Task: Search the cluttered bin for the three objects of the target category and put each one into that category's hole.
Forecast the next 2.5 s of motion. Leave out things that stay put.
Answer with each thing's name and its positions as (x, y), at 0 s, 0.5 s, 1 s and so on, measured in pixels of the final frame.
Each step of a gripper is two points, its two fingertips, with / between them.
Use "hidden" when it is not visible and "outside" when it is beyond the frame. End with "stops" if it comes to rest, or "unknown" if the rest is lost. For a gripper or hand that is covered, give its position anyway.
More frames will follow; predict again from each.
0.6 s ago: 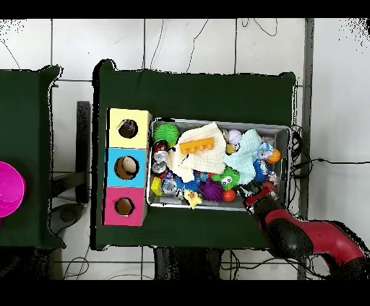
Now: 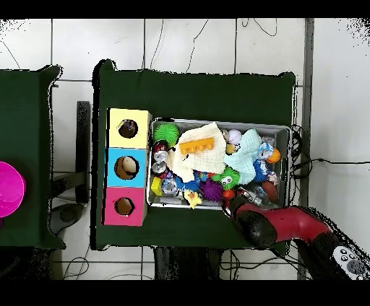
red ball: (230, 195) (235, 194) (240, 194) (242, 195) (244, 195) (245, 196)
gripper: (226, 196)/(234, 189) (232, 193)/(239, 186) (235, 191)/(243, 185) (236, 191)/(244, 186) (241, 192)/(250, 186) (245, 189)/(254, 184)

